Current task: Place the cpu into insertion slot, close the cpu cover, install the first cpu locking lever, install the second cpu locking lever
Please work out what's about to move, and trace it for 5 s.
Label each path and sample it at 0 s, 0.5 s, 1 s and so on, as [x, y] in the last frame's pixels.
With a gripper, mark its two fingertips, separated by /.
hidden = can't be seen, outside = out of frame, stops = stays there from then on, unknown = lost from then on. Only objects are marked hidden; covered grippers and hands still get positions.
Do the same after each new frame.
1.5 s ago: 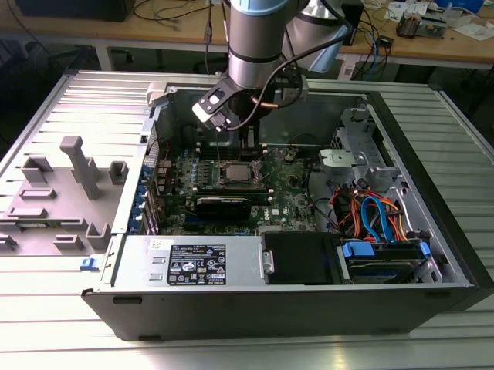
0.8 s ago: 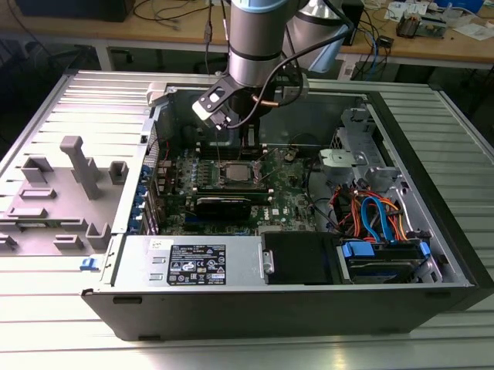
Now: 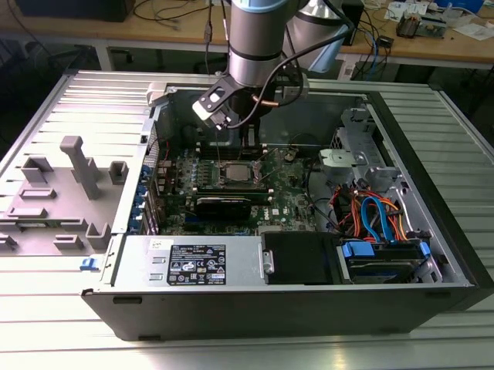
gripper: [245, 158]/[245, 158] [248, 158]/[248, 158] [249, 158]/[249, 158] [249, 158]/[249, 157] [250, 158]/[250, 157] [252, 158]/[252, 158] [252, 157]/[252, 157] [252, 157]/[252, 157] [252, 157]/[252, 157] [252, 157]/[252, 157] [258, 157]/[258, 157]

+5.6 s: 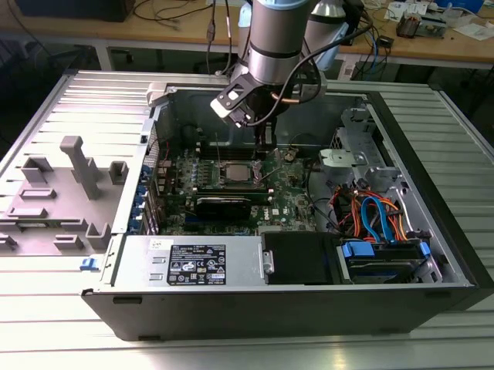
gripper: [259, 156]/[259, 156] [260, 156]/[260, 156] [260, 156]/[260, 156] [261, 156]/[261, 156] [261, 155]/[261, 155] [261, 155]/[261, 155] [264, 155]/[264, 155] [267, 155]/[267, 154] [269, 154]/[269, 153] [274, 153]/[274, 152] [280, 152]/[280, 152]

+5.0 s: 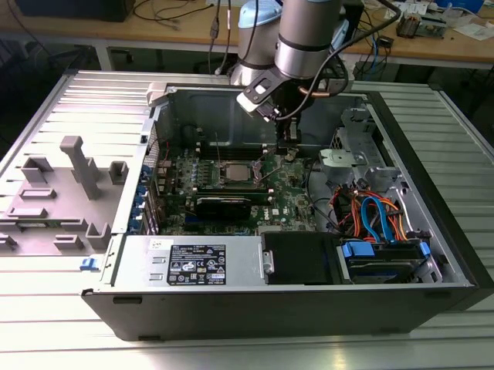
gripper: [280, 152]/[280, 152] [285, 152]/[285, 152] [289, 153]/[289, 152] [290, 155]/[290, 155] [289, 158]/[289, 157] [289, 158]/[289, 158] [288, 158]/[288, 158] [288, 158]/[288, 158] [286, 158]/[286, 158] stops

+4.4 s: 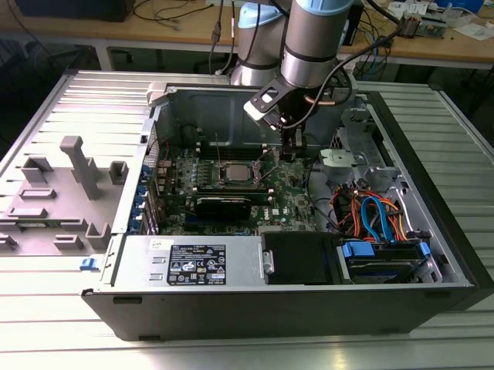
gripper: [285, 158]/[285, 158] [284, 158]/[284, 158] [283, 158]/[283, 158] [282, 158]/[282, 158] [282, 158]/[281, 158] [281, 158]/[281, 158] [280, 158]/[280, 158] [279, 158]/[279, 158] [279, 158]/[279, 158] [275, 158]/[275, 158] [274, 158]/[274, 158]

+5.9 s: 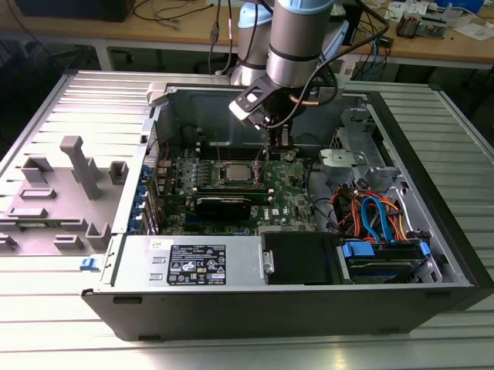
metal CPU cover: [256, 168] [256, 168] [256, 167] [251, 168] [245, 170] [239, 171] stops
metal CPU locking lever: [260, 153] [259, 152] [257, 152] [257, 152] [257, 152] [257, 153] [257, 153] [256, 153] [254, 153] [252, 153] [248, 156]
gripper: [273, 158]/[273, 157] [270, 158]/[270, 157] [266, 158]/[266, 157] [264, 158]/[264, 157] [263, 158]/[263, 157] [262, 158]/[262, 157] [262, 158]/[262, 157] [262, 158]/[262, 157] [259, 157]/[259, 157] [256, 157]/[256, 157] [243, 163]/[243, 163]

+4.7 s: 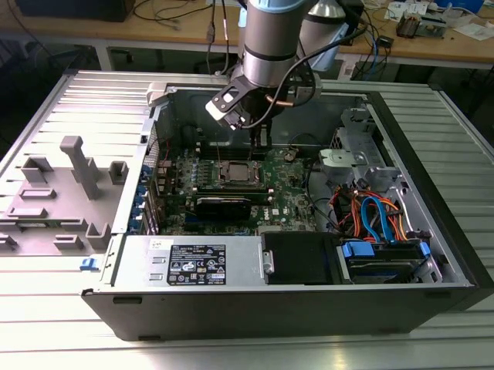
metal CPU locking lever: [251, 153] [246, 158] [242, 161] [240, 163] stops
gripper: [255, 158]/[255, 158] [234, 165]/[234, 165] [229, 168]/[229, 167] [226, 171]/[226, 171] [226, 173]/[226, 173] [226, 170]/[226, 170] [231, 170]/[231, 170] [236, 170]/[236, 170] stops

